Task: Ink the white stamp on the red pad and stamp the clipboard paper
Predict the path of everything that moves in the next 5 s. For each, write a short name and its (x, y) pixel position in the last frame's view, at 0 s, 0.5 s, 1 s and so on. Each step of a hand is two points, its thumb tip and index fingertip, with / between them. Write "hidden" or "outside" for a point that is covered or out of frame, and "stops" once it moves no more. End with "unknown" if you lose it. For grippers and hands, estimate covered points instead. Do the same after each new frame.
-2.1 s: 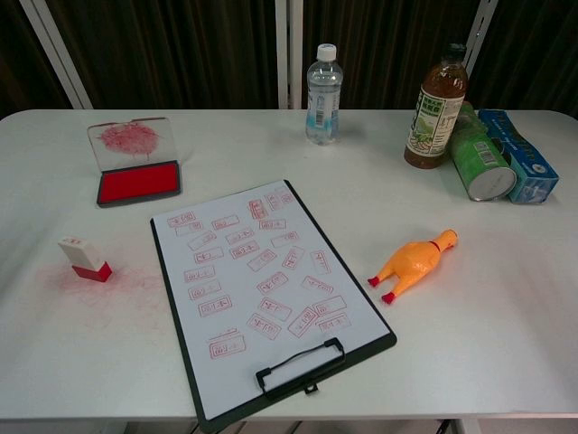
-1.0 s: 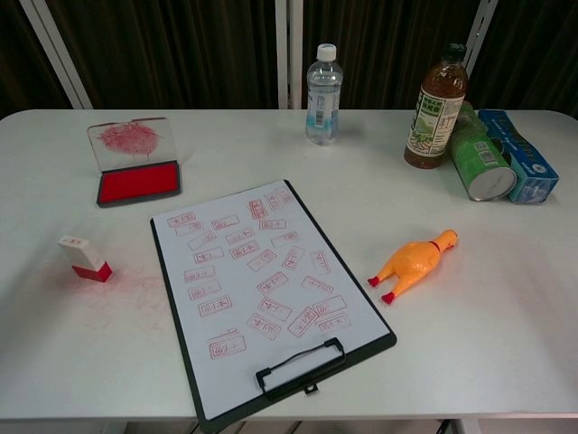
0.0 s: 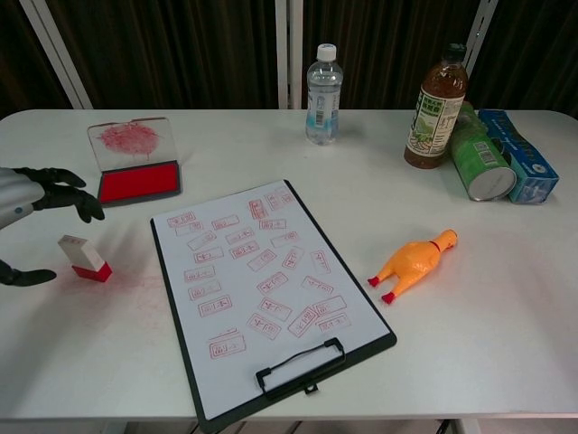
white stamp with red base: (86, 259) (86, 259) (86, 259) (86, 259) (85, 256) (93, 226) (107, 182) (120, 155) (126, 167) stops
black five-fingered robot hand: (54, 275)/(88, 221) (69, 264)/(88, 229) (71, 261)/(81, 237) (74, 261)/(77, 239) (77, 257)/(72, 239) (85, 226)/(77, 208) (98, 181)/(90, 162) (115, 152)/(107, 136) (124, 165)/(115, 149) (123, 172)/(111, 152) (126, 172)/(116, 152)

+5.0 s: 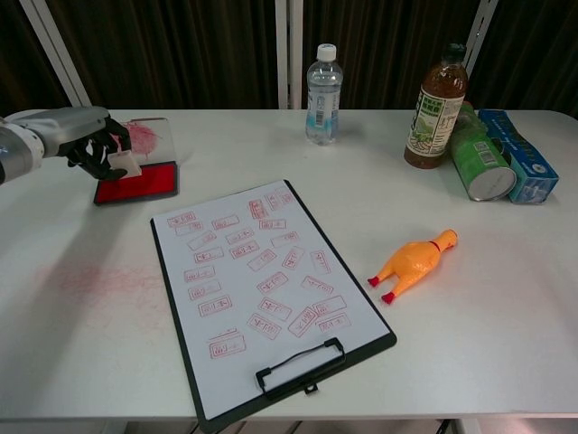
white stamp with red base: (126, 170) (125, 169) (136, 166) (183, 175) (212, 188) (214, 190) (212, 193) (212, 195) (211, 195) (208, 188) (182, 168)
black five-fingered robot hand: (126, 172)/(116, 152) (126, 175)/(116, 152) (134, 167)/(126, 146) (180, 177)/(172, 152) (209, 190)/(200, 166) (213, 192)/(203, 169) (211, 195)/(202, 173) (213, 199)/(202, 176) (211, 201)/(200, 177) (208, 193)/(197, 168) (182, 172)/(168, 147)

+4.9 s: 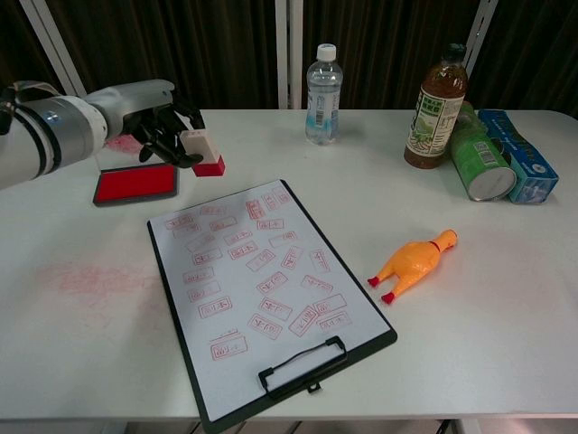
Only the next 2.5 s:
white stamp with red base: (202, 154) (118, 219) (102, 248) (99, 255) stops
black five-fingered robot hand: (202, 157)/(189, 133) (116, 224)/(104, 196) (100, 254)/(92, 226) (97, 260)/(90, 234) (92, 263)/(93, 236) (58, 231)/(77, 197)

